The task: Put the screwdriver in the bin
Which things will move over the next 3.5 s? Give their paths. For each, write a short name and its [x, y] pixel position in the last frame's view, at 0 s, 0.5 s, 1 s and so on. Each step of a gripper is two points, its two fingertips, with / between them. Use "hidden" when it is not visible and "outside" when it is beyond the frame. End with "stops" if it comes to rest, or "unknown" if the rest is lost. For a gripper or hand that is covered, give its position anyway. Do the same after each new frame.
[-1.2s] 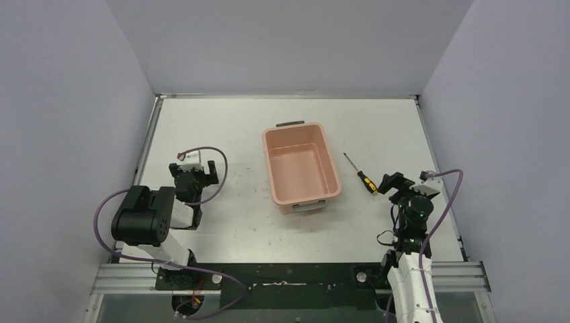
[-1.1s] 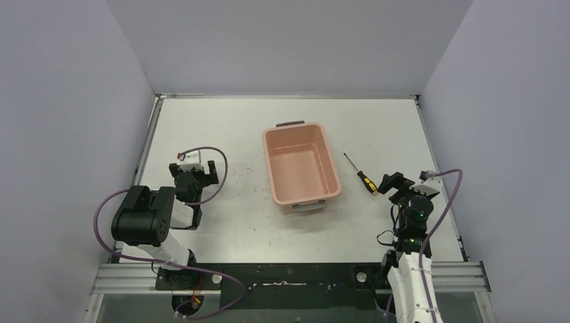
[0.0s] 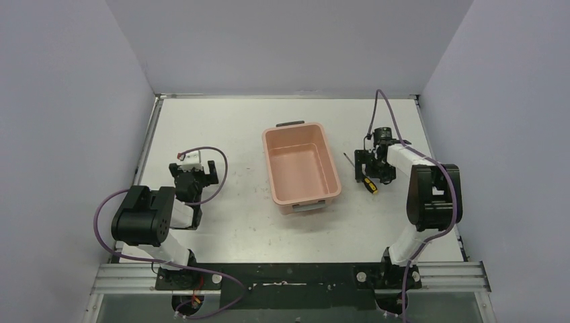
screwdriver with yellow and black handle: [362, 175] [337, 164] [309, 152] [297, 164] [298, 179] stops
right gripper: [358, 180]/[382, 181] [337, 171]/[347, 170] [309, 162]/[319, 160] [298, 173]/[307, 171] [298, 187]/[310, 185] [291, 178]/[315, 173] [327, 150]/[355, 153] [362, 173]/[384, 180]

